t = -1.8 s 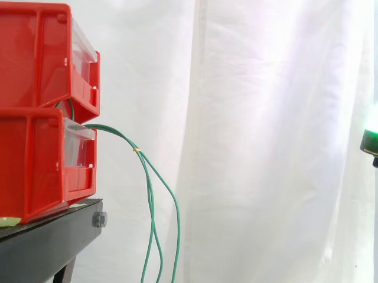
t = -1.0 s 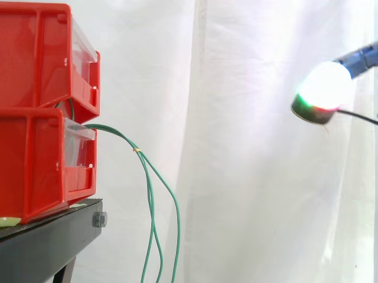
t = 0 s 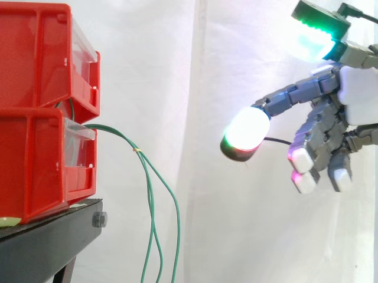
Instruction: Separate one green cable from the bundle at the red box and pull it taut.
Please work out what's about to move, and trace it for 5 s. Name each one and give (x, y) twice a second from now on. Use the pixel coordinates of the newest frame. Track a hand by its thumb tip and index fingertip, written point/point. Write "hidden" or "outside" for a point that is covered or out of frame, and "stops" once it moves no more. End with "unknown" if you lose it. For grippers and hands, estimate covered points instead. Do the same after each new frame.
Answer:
green cable bundle: (150, 178) (150, 178) (150, 178) (150, 178) (149, 178) (144, 177) (138, 176) (137, 176) (143, 176) (148, 177) (157, 175)
five-fingered robot hand: (294, 37)/(232, 137) (245, 78)/(186, 172) (226, 97)/(163, 186) (222, 85)/(157, 181) (216, 74)/(147, 176) (203, 68)/(124, 172) (190, 62)/(101, 169) (182, 58)/(89, 168) (182, 60)/(92, 172) (182, 62)/(95, 175) (180, 65)/(106, 166)

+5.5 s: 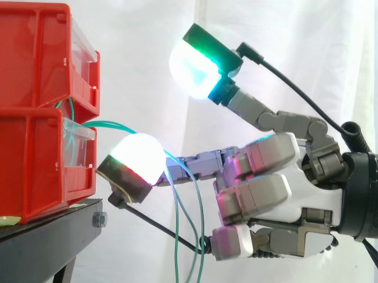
green cable bundle: (169, 172) (167, 175) (168, 178) (173, 177) (176, 173) (185, 169) (189, 171) (194, 169) (198, 168) (203, 165) (210, 154)
five-fingered robot hand: (177, 68)/(123, 148) (173, 88)/(128, 166) (173, 107)/(137, 186) (170, 102)/(139, 177) (167, 86)/(135, 158) (156, 114)/(145, 146) (161, 104)/(155, 151) (175, 96)/(164, 156) (185, 94)/(170, 160) (185, 80)/(166, 151) (185, 50)/(159, 133)

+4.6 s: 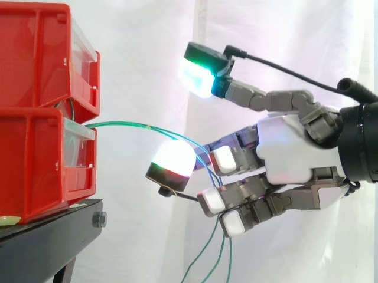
green cable bundle: (204, 164) (211, 152) (213, 157) (205, 162) (185, 168) (164, 174) (155, 178) (155, 178) (151, 177) stops
five-fingered robot hand: (185, 77)/(164, 149) (185, 44)/(158, 129) (187, 64)/(172, 151) (186, 75)/(179, 166) (182, 74)/(176, 169) (178, 74)/(173, 172) (179, 59)/(161, 160) (196, 70)/(155, 168) (208, 60)/(151, 155) (211, 55)/(152, 150) (211, 56)/(154, 153)

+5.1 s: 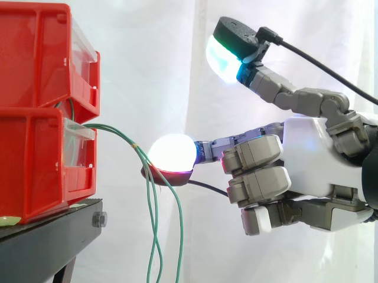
green cable bundle: (151, 177) (151, 177) (151, 177) (142, 177) (142, 178) (144, 178) (144, 178) (144, 178) (144, 178) (143, 177) (140, 172)
five-fingered robot hand: (211, 56)/(155, 153) (194, 74)/(135, 177) (191, 67)/(135, 176) (192, 59)/(126, 170) (193, 65)/(122, 173) (202, 77)/(123, 177) (214, 86)/(124, 178) (188, 96)/(116, 200) (181, 91)/(112, 200) (189, 79)/(111, 185) (198, 61)/(103, 165)

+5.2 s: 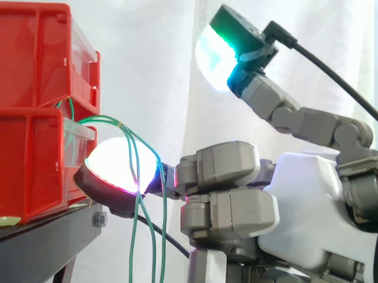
green cable bundle: (138, 170) (137, 171) (140, 172) (153, 170) (164, 167) (169, 169) (174, 172) (182, 175) (191, 179) (209, 171) (223, 144)
five-fingered robot hand: (202, 54)/(100, 157) (206, 69)/(99, 168) (203, 76)/(100, 171) (199, 86)/(112, 167) (190, 101)/(126, 163) (164, 122)/(131, 165) (151, 140)/(139, 170) (159, 153)/(151, 180) (167, 167)/(164, 191) (180, 161)/(181, 182) (184, 122)/(188, 140)

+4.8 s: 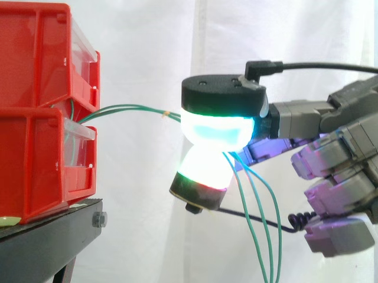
green cable bundle: (228, 152) (217, 131) (230, 129) (245, 127) (251, 118) (256, 118) (251, 115) (254, 117) (256, 120) stops
five-fingered robot hand: (191, 134)/(195, 153) (174, 104)/(178, 122) (180, 101)/(184, 118) (190, 96)/(193, 114) (188, 73)/(191, 91) (182, 41)/(185, 66) (181, 33)/(184, 60) (182, 20)/(185, 63) (182, 17)/(187, 66) (182, 31)/(189, 68) (181, 40)/(189, 68)

